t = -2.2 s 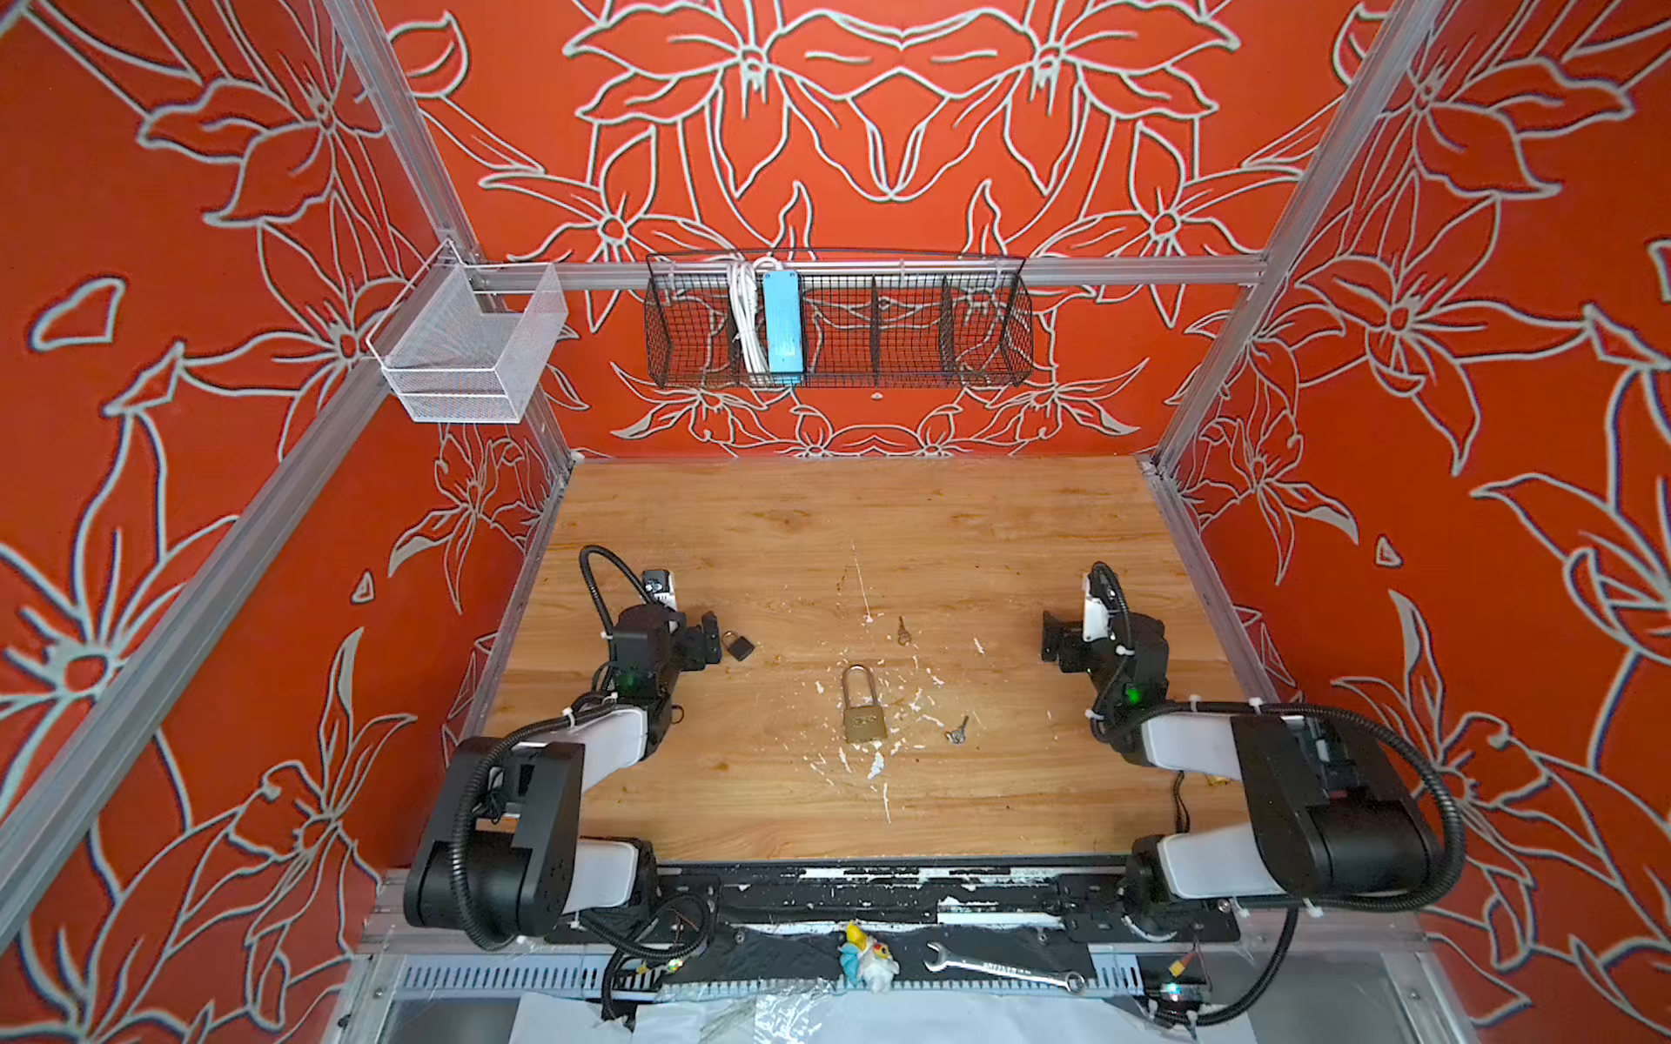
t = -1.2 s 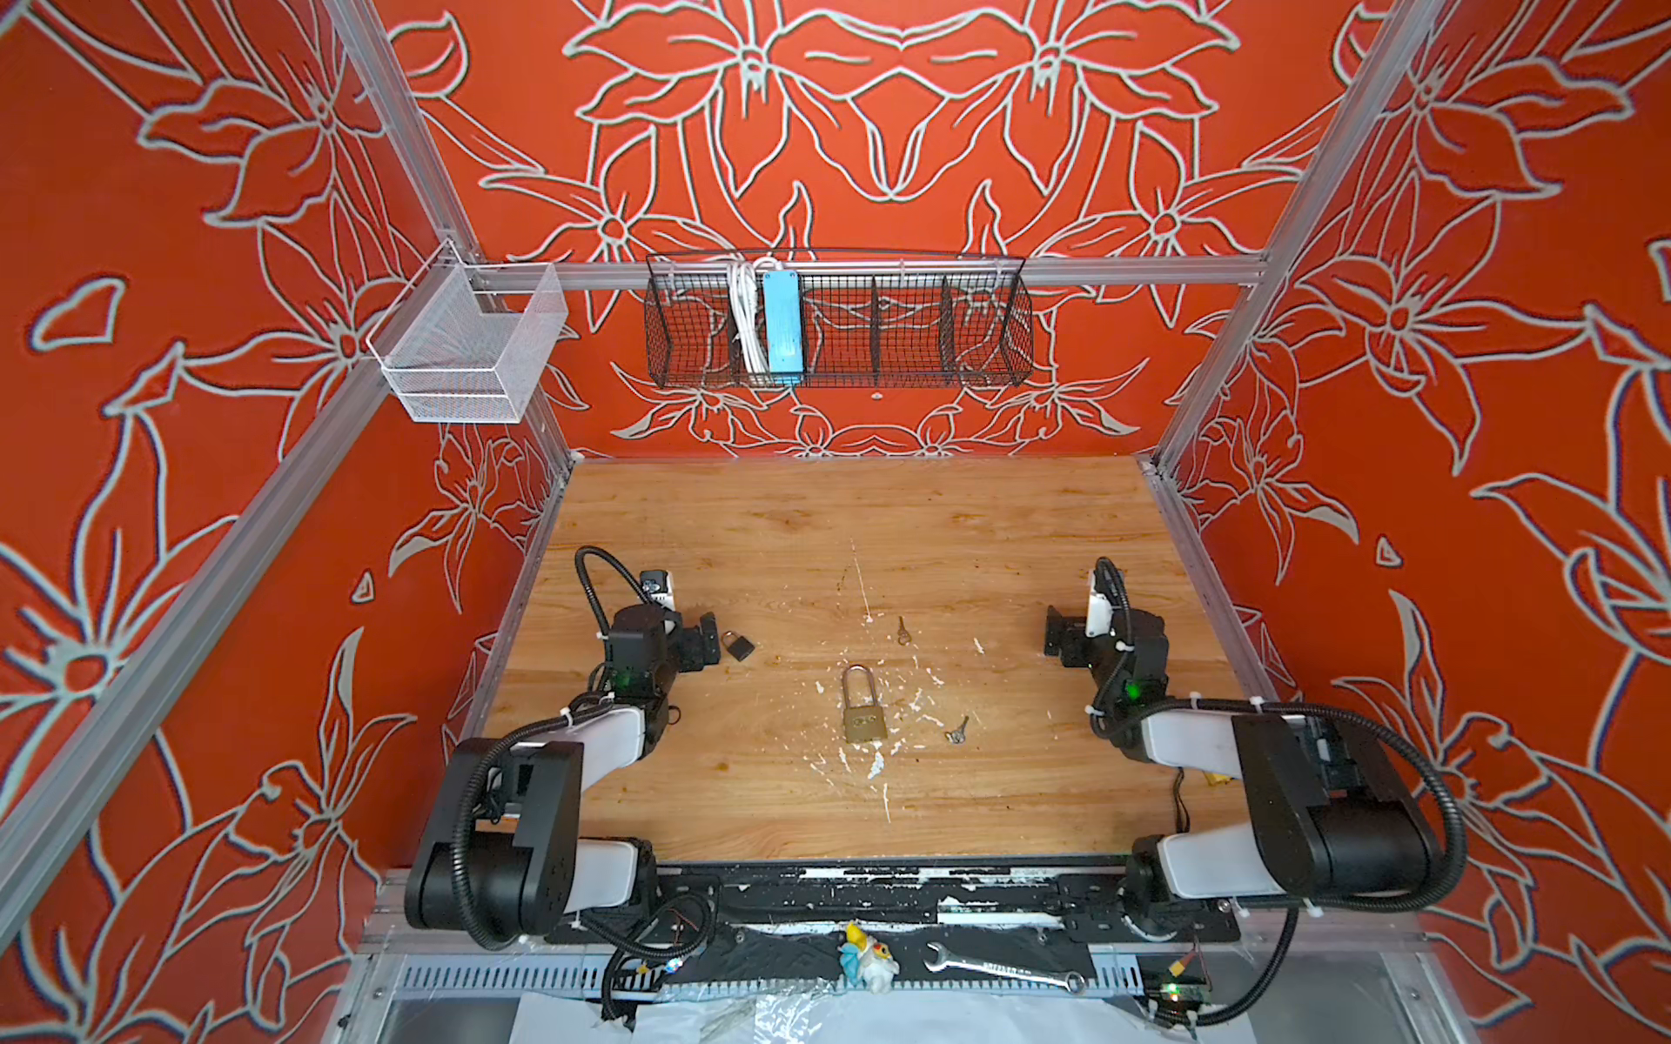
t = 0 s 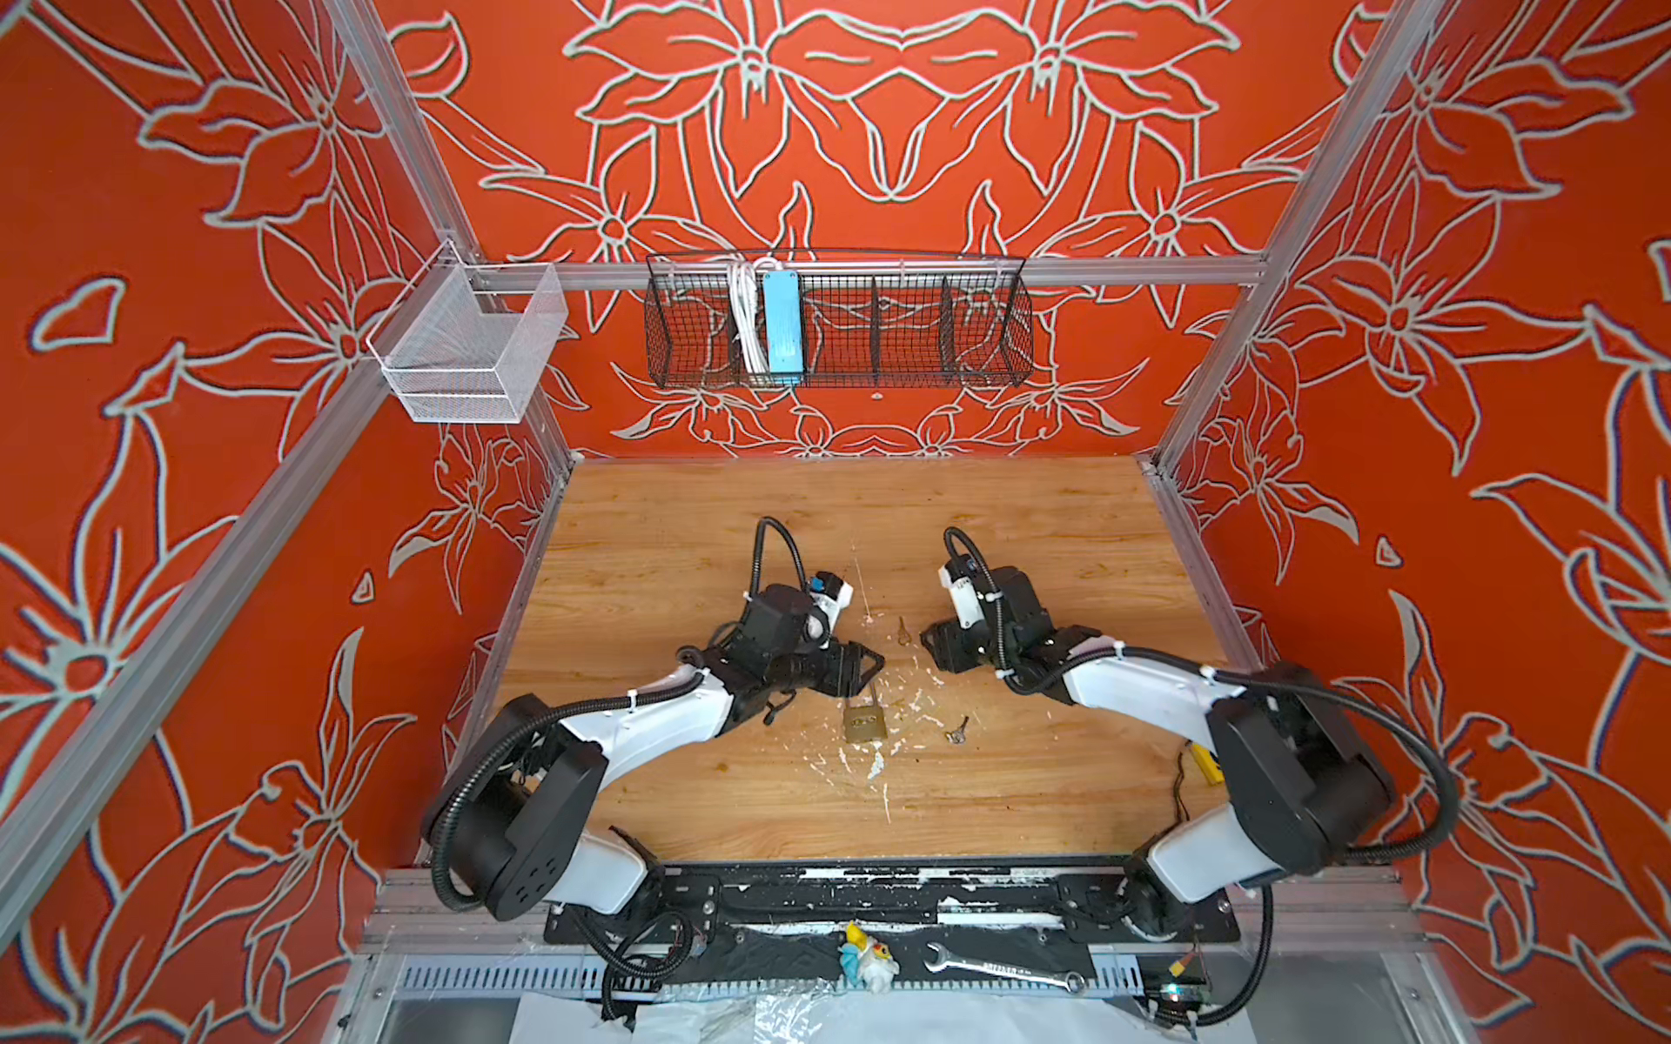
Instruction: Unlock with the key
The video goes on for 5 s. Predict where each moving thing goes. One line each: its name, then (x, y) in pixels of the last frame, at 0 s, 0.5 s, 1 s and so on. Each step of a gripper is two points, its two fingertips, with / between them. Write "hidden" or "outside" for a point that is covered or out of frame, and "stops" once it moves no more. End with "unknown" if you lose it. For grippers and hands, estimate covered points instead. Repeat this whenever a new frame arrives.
robot's left gripper: (850, 649)/(881, 658) (847, 631)/(879, 643) (842, 630)/(875, 644) (837, 634)/(873, 647) (836, 633)/(872, 645) (839, 632)/(874, 641) (854, 650)/(882, 667) (868, 639)/(894, 616) (906, 626)/(912, 589) (920, 626)/(925, 593) (929, 633)/(936, 598)
robot's right gripper: (924, 635)/(957, 625) (900, 642)/(923, 639) (898, 643)/(916, 641) (893, 640)/(903, 640) (896, 636)/(898, 636) (911, 625)/(913, 625) (906, 623)/(908, 623) (911, 622)/(912, 622) (915, 621)/(916, 620) (916, 615)/(918, 614) (925, 609)/(926, 608)

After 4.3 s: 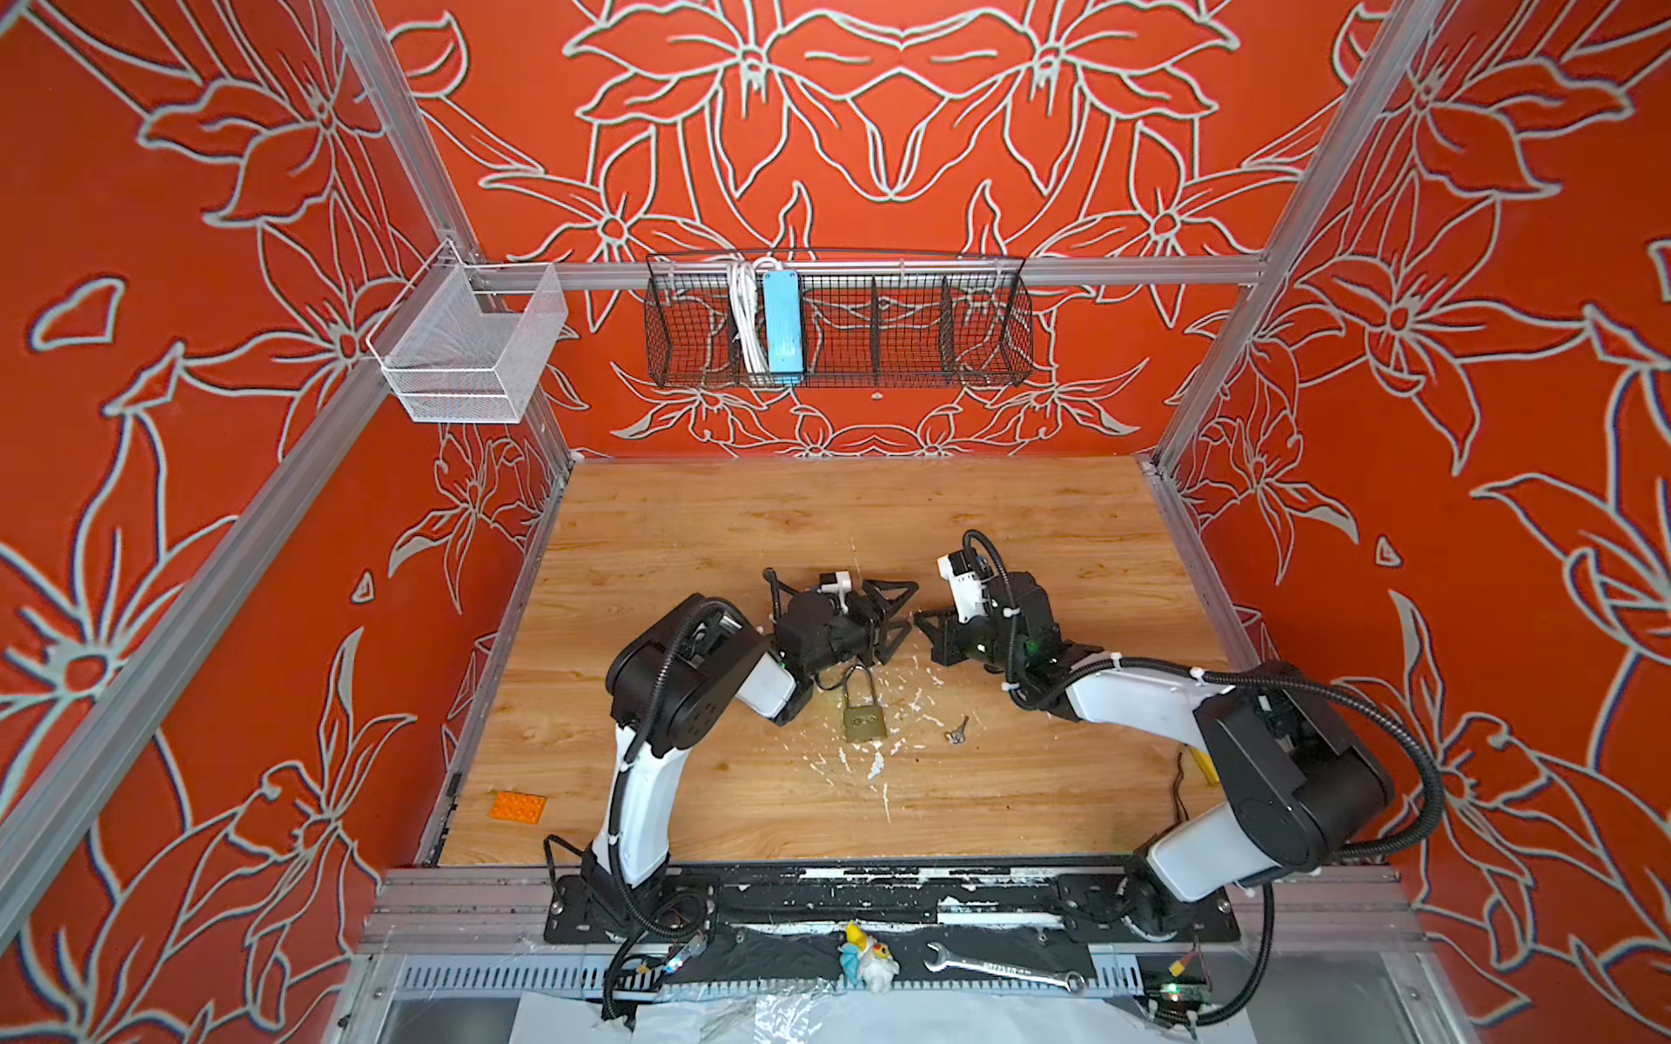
small metal key: (916, 613) (920, 611) (923, 609) (923, 606) (921, 602) (916, 598) (903, 589) (864, 587) (864, 632) stops
robot's left gripper: (912, 623)/(917, 588) (930, 639)/(938, 603) (932, 614)/(936, 583) (929, 603)/(930, 584) (922, 599)/(924, 584) (915, 593)/(917, 583) (911, 587)/(911, 586) (858, 584)/(859, 584) (861, 630)/(862, 631) stops
robot's right gripper: (916, 618)/(917, 617) (926, 613)/(927, 612) (922, 608)/(924, 607) (921, 607)/(922, 606) (922, 610)/(923, 609) (923, 609)/(924, 609) (922, 611)/(925, 610) (913, 619)/(956, 603) (886, 636)/(905, 613) (871, 645)/(878, 627) (855, 652)/(859, 638)

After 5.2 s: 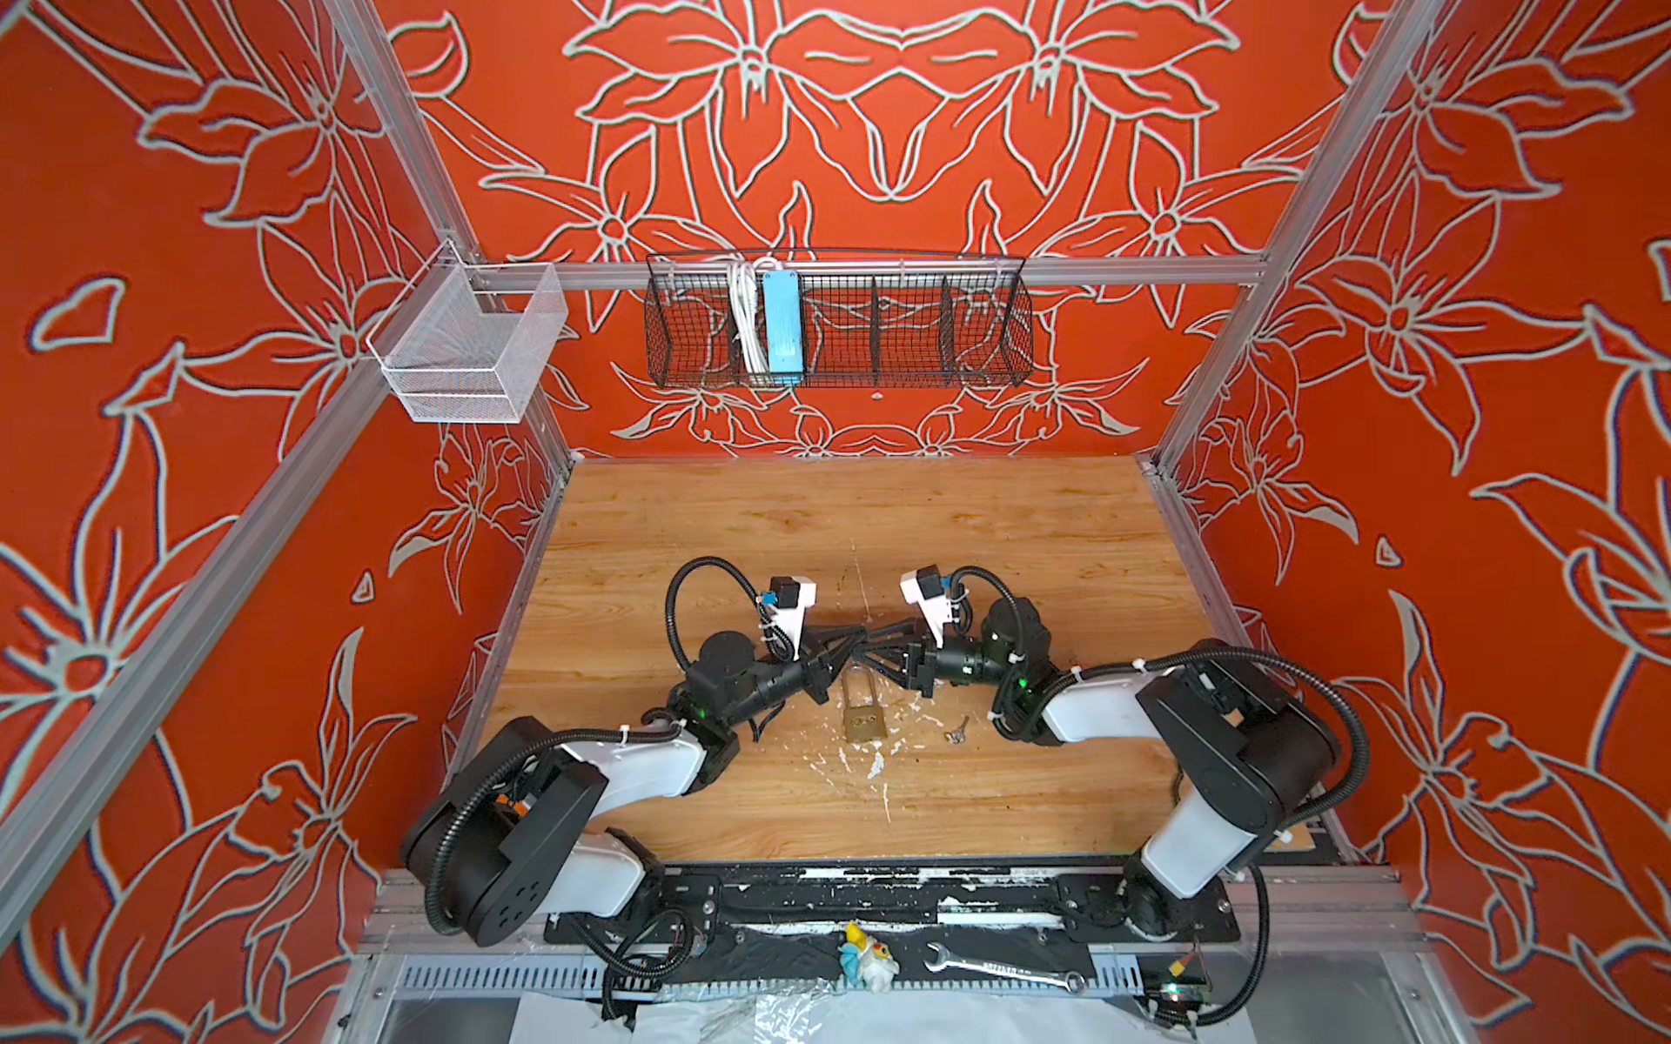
small metal key: (869, 634) (866, 632) (861, 633) (861, 636) (864, 638) (871, 637) (888, 629) (897, 627) stops
robot's left gripper: (864, 632)/(865, 632) (862, 629)/(863, 630) (859, 625)/(860, 626) (865, 631)/(866, 631) (864, 627)/(865, 628) (833, 609)/(873, 625) (705, 612)/(765, 586) (707, 642)/(763, 619) (704, 666)/(749, 629) (716, 655)/(747, 621) (734, 650)/(755, 624)
robot's right gripper: (854, 652)/(857, 642) (850, 653)/(853, 643) (848, 656)/(850, 646) (850, 654)/(853, 645) (855, 653)/(855, 651) (867, 642)/(868, 641) (895, 634)/(896, 633) stops

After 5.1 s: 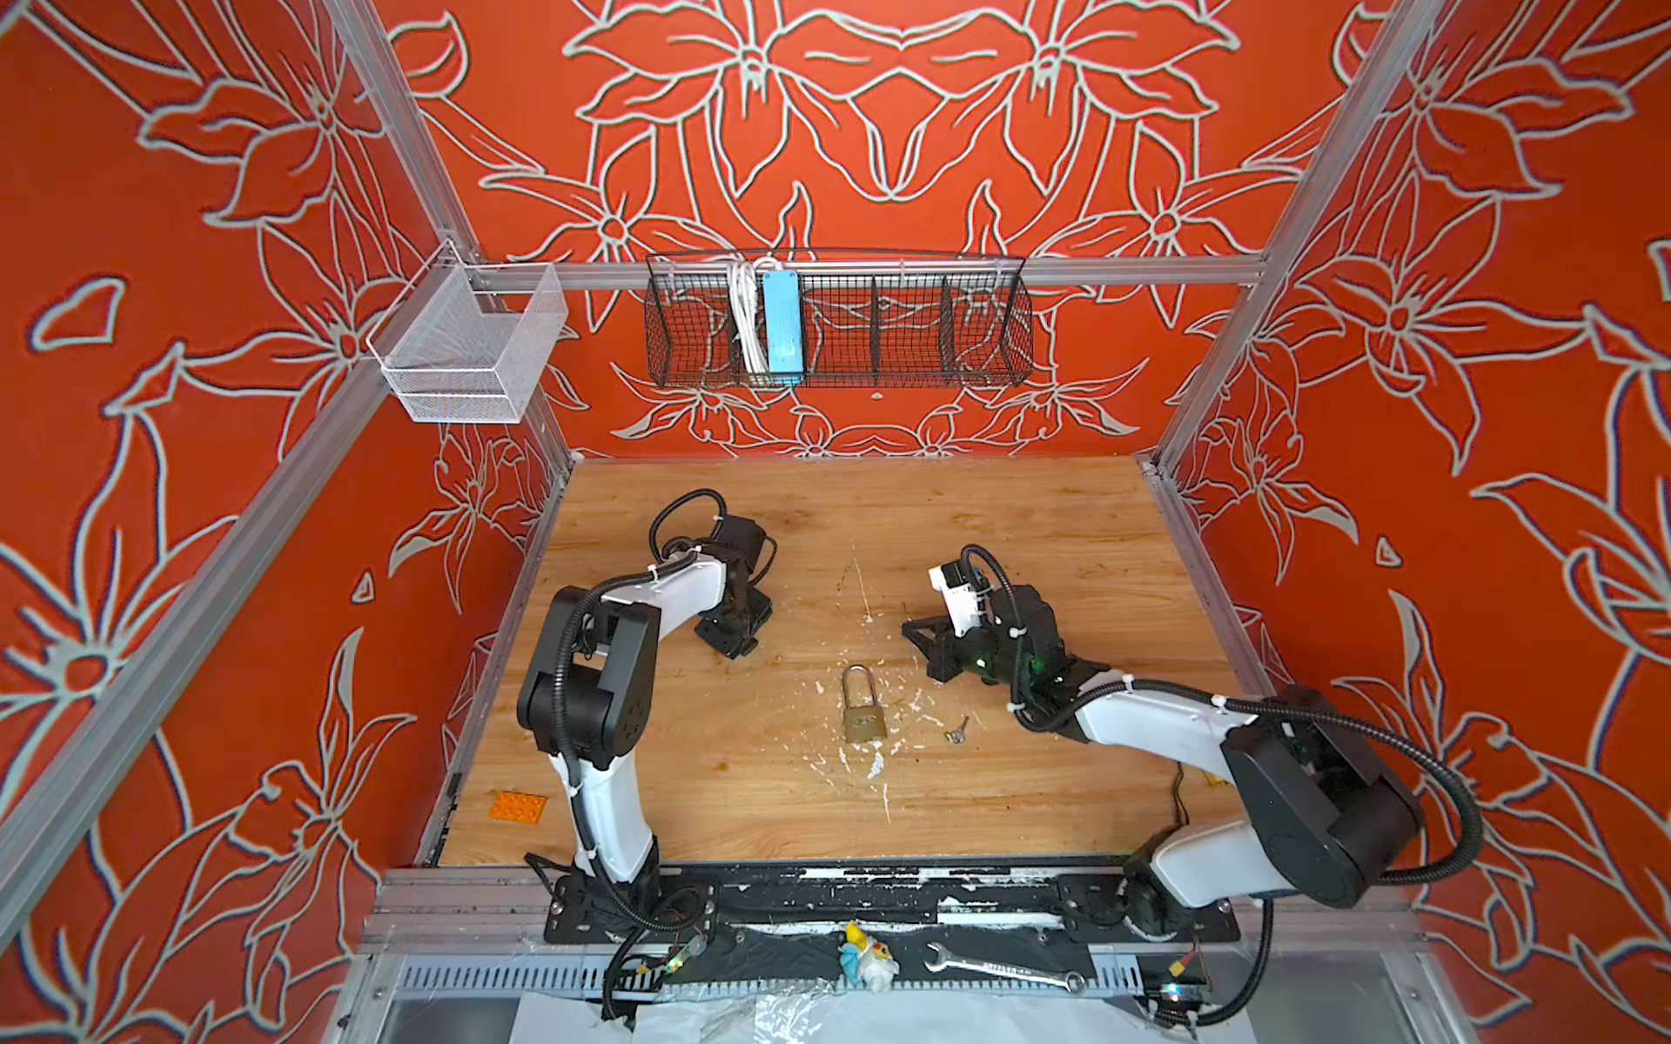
small black padlock: (739, 645) (740, 643) (741, 642) hidden (757, 629) (767, 621) (795, 611) (816, 603) (808, 606) stops
small metal key: (901, 621) (901, 621) (901, 621) (901, 621) (901, 621) (901, 621) (898, 624) (892, 628) (875, 638) (851, 650) (848, 658)
robot's left gripper: (735, 649)/(754, 626) (736, 650)/(754, 631) (738, 646)/(749, 633) (744, 654)/(757, 642) (745, 636)/(760, 626) (764, 623)/(778, 615) (800, 616)/(812, 611) (817, 603)/(832, 603) (798, 622)/(811, 619) (794, 610)/(805, 604) (807, 614)/(816, 607)
robot's right gripper: (903, 629)/(904, 628) (903, 629)/(904, 628) (904, 626)/(905, 626) (904, 626)/(905, 626) (904, 625)/(905, 624) (902, 630)/(903, 630) (898, 631)/(900, 631) (895, 634)/(896, 633) (888, 638)/(889, 637) (854, 659)/(855, 658) (849, 659)/(850, 658)

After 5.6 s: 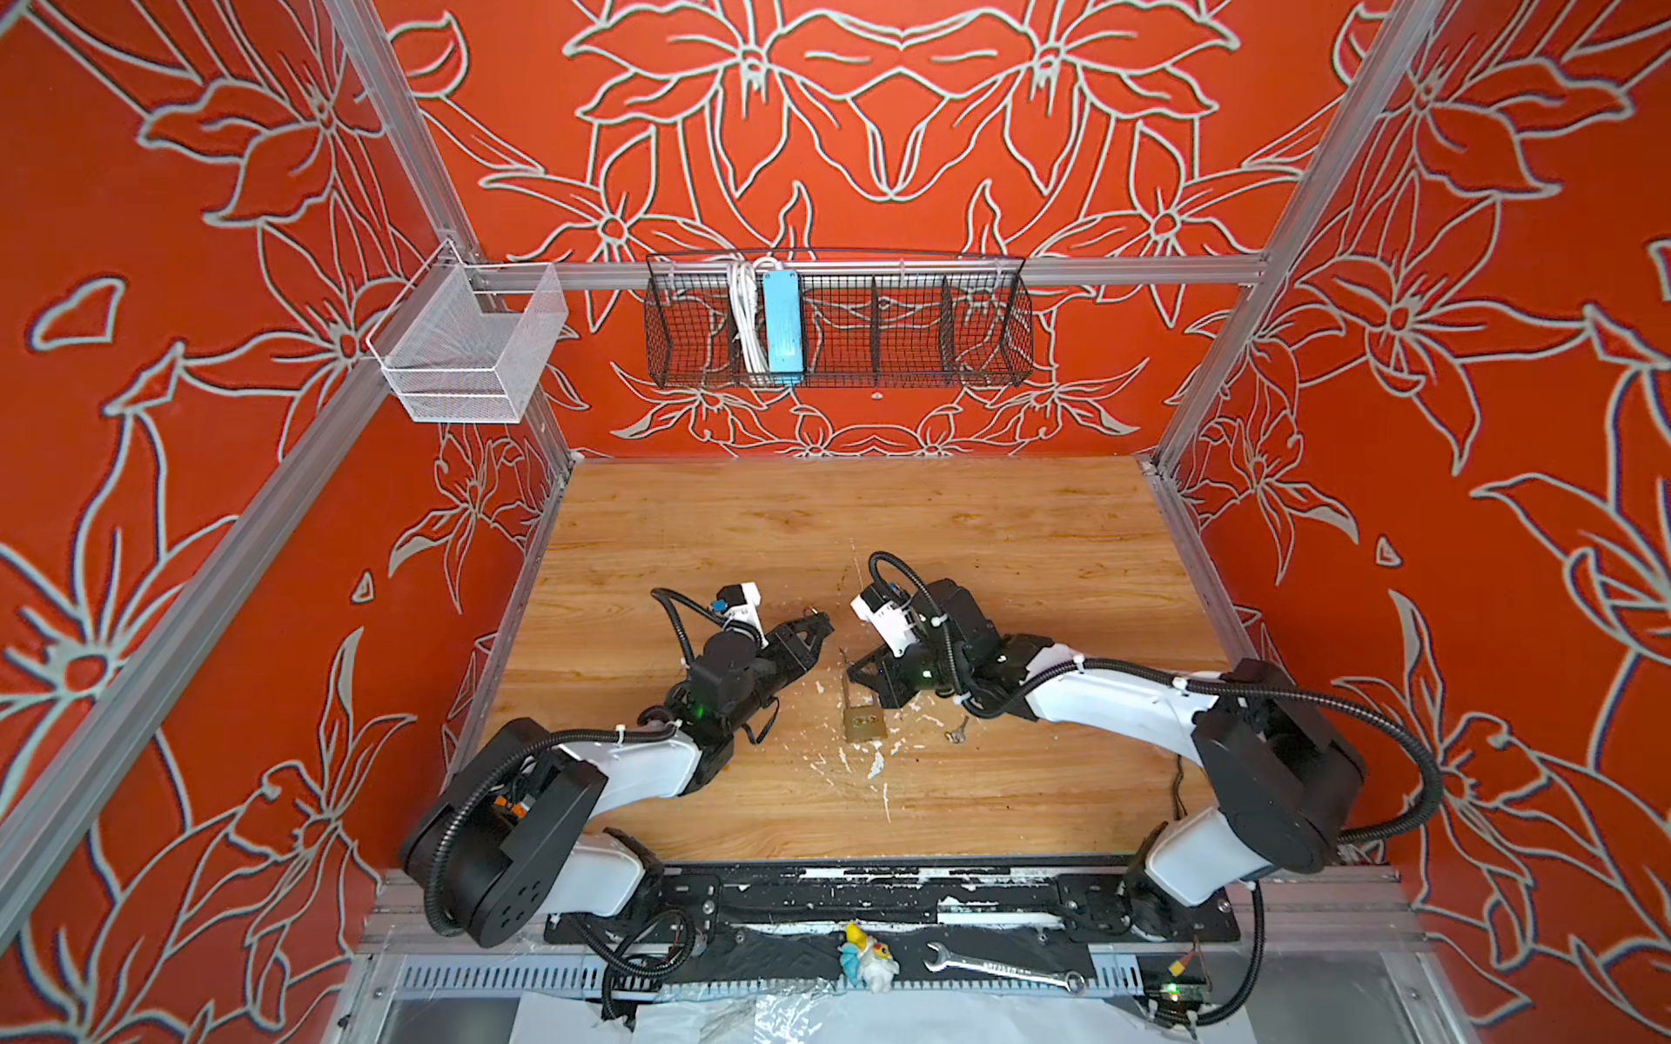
small black padlock: (817, 621) (828, 621) (833, 619) (835, 619) (838, 619) (842, 619) (846, 619) (853, 624) (844, 626) stops
robot's left gripper: (815, 625)/(825, 618) (826, 625)/(835, 619) (832, 624)/(841, 618) (834, 623)/(843, 618) (835, 624)/(844, 619) (838, 626)/(847, 621) (845, 624)/(855, 619) (853, 627)/(864, 623) (840, 628)/(851, 625) stops

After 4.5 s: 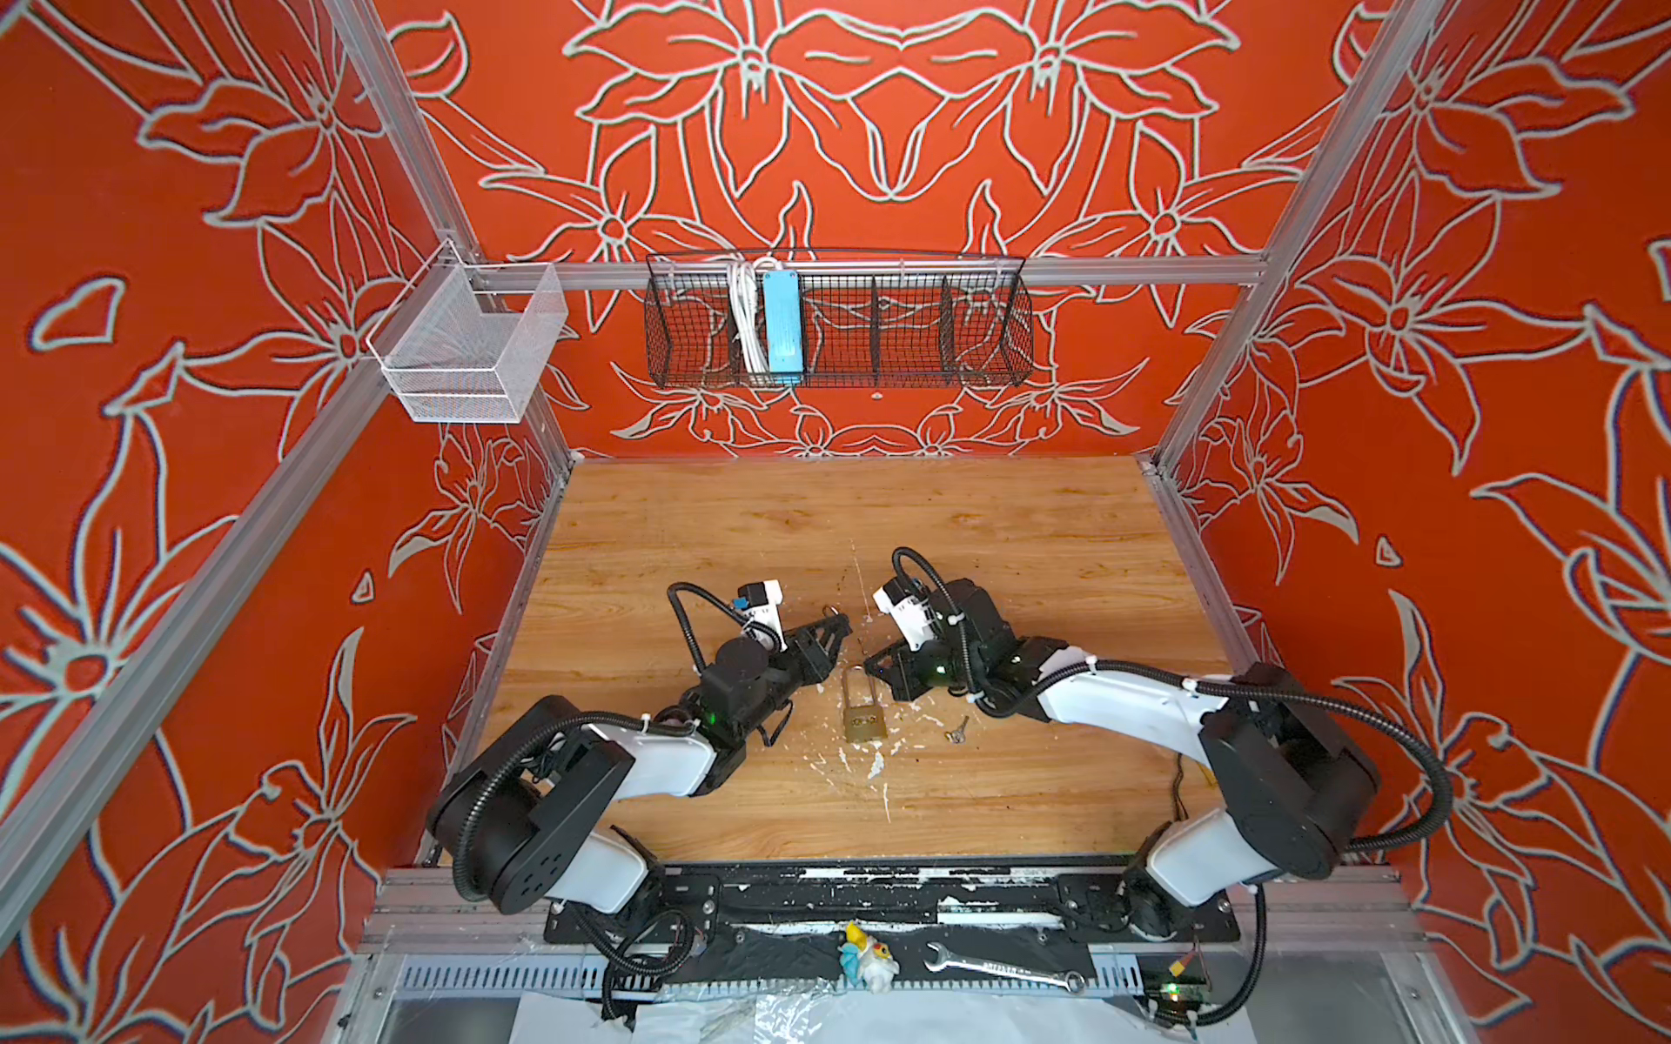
small black padlock: (835, 621) (836, 622) (839, 624) (842, 624) (847, 622) (852, 620) (860, 620) (873, 622) stops
small metal key: (859, 660) (856, 663) (853, 663) (852, 663) (854, 660) (859, 656) (868, 655) (881, 655) (889, 656) stops
robot's left gripper: (833, 622)/(844, 619) (834, 624)/(845, 620) (835, 627)/(846, 623) (835, 625)/(846, 621) (844, 626)/(855, 622) (850, 621)/(860, 618) (856, 623)/(867, 621) (870, 623)/(883, 623) (874, 625)/(888, 625) stops
robot's right gripper: (865, 667)/(867, 667) (861, 671)/(863, 670) (860, 670)/(861, 669) (858, 671)/(859, 671) (860, 669)/(861, 668) (866, 661)/(868, 660) (873, 662)/(874, 661) (886, 663)/(888, 662) (895, 663)/(897, 662) stops

